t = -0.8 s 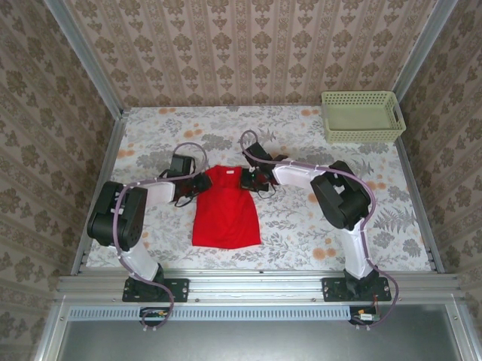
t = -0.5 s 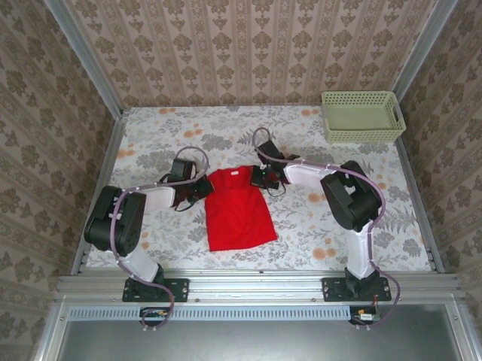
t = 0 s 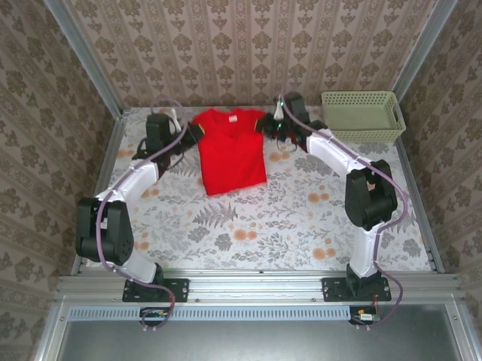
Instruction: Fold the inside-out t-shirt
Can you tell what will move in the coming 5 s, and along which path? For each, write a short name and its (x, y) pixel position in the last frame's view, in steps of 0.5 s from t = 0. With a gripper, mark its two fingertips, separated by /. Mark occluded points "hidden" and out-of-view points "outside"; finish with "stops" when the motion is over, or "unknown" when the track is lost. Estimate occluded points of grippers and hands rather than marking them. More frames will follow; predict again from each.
red t-shirt: (232, 150) (242, 172) (245, 178) (248, 184) (249, 188) (249, 190) (249, 190) (249, 190) (233, 182) (185, 161) (180, 159)
robot's left gripper: (202, 131)/(202, 131) (222, 169)/(222, 169) (227, 191)/(227, 191) (220, 179)/(220, 179) (210, 180)/(221, 175) (216, 193)/(223, 190) (212, 195)/(224, 191) (236, 194)/(255, 194) (221, 189)/(243, 194) (165, 152)/(188, 157) (166, 155)/(193, 152)
robot's right gripper: (256, 128)/(257, 128) (263, 167)/(264, 167) (272, 190)/(273, 190) (277, 182)/(278, 182) (277, 180)/(291, 182) (274, 187)/(283, 188) (275, 187)/(291, 187) (288, 193)/(306, 195) (308, 187)/(327, 193) (319, 186)/(339, 193) (321, 188)/(341, 197)

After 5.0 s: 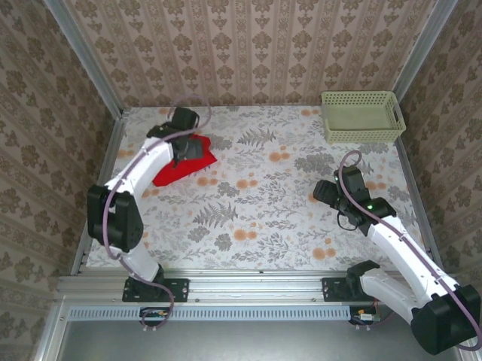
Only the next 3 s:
red t-shirt: (180, 159) (171, 149) (162, 140) (158, 136) stops
robot's left gripper: (166, 154)/(192, 151) (166, 171)/(188, 163) (143, 157)/(164, 150) (129, 168)/(154, 159) (129, 179)/(156, 173) (144, 176)/(170, 175) (143, 173)/(169, 172)
robot's right gripper: (321, 188)/(341, 197) (319, 192)/(340, 200) (320, 193)/(341, 201) (331, 175)/(357, 184) (337, 175)/(364, 181) (325, 169)/(351, 171) (323, 167)/(349, 168)

